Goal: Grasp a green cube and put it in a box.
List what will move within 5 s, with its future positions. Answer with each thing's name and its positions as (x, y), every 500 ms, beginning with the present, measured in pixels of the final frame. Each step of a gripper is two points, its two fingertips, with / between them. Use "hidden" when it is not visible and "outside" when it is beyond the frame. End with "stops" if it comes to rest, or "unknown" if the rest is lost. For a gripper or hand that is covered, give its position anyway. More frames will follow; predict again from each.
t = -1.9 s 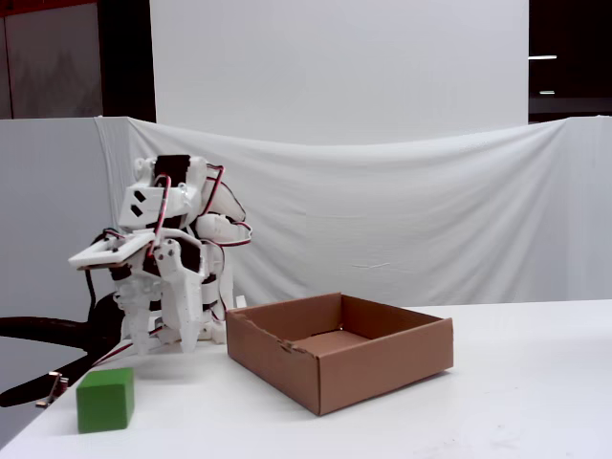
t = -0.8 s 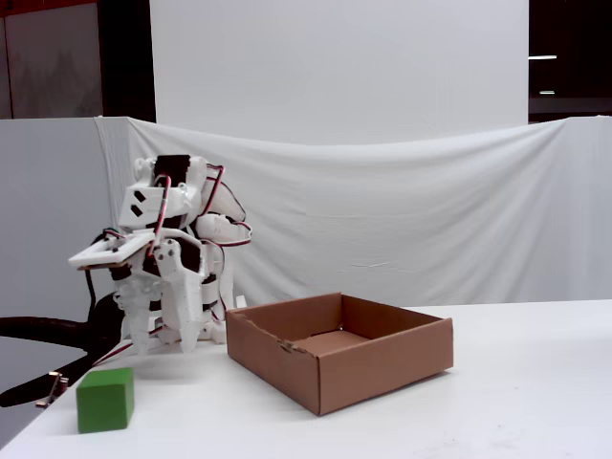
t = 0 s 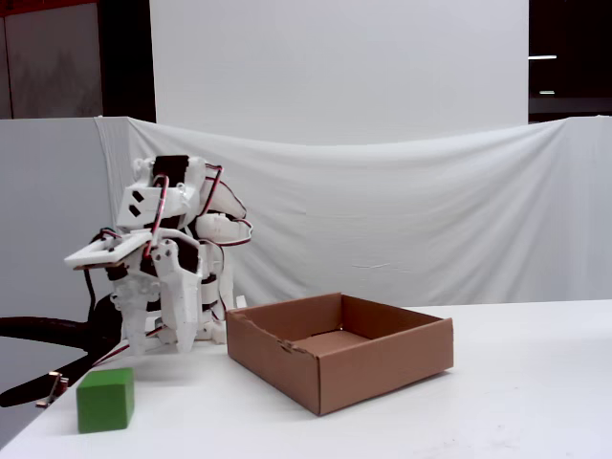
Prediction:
green cube: (105, 401) (105, 401) (105, 401) (105, 401) (105, 401) (105, 401) (105, 401) (105, 401) (102, 401) (106, 378) (168, 333)
gripper: (138, 355)/(185, 352) (111, 348)/(164, 348) (77, 361)/(146, 359) (76, 375)/(152, 369) (70, 385)/(151, 378) (69, 399)/(151, 392) (71, 411)/(154, 405) (75, 414)/(139, 412) (75, 414)/(136, 413) (79, 391)/(139, 389) (143, 349)/(197, 345)

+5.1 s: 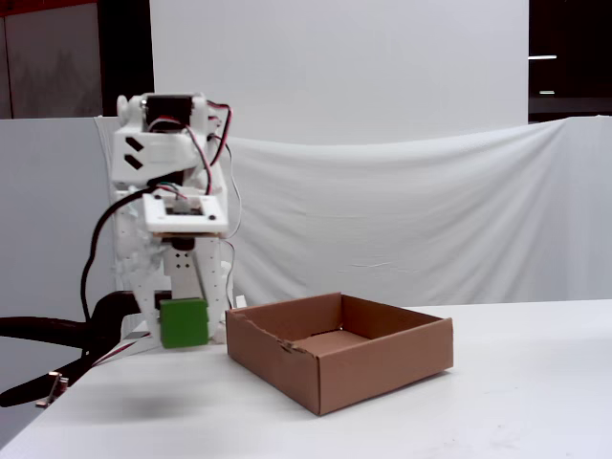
green cube: (184, 323) (270, 293) (308, 295) (309, 309) (317, 327) (324, 336) (331, 344) (329, 347) (328, 351) stops
gripper: (159, 339)/(211, 336) (247, 308)/(290, 296) (289, 310)/(320, 296) (291, 323)/(318, 309) (298, 343)/(328, 326) (308, 352)/(339, 334) (316, 359)/(347, 339) (312, 357)/(343, 336) (307, 355)/(340, 333) (265, 343)/(306, 326) (180, 327)/(234, 320)

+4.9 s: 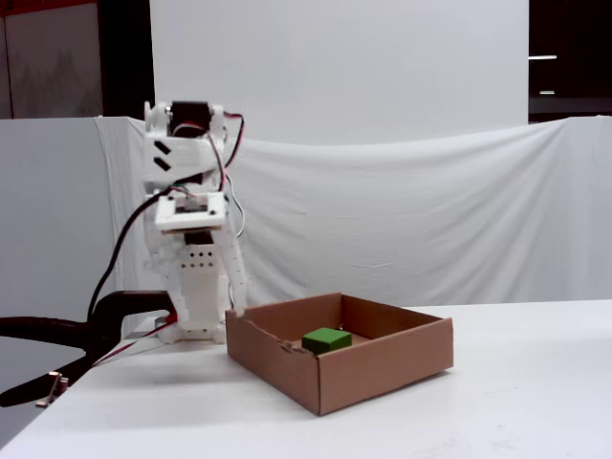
gripper: (185, 322)/(240, 316) (163, 343)/(212, 339) (151, 353)/(198, 350) stops

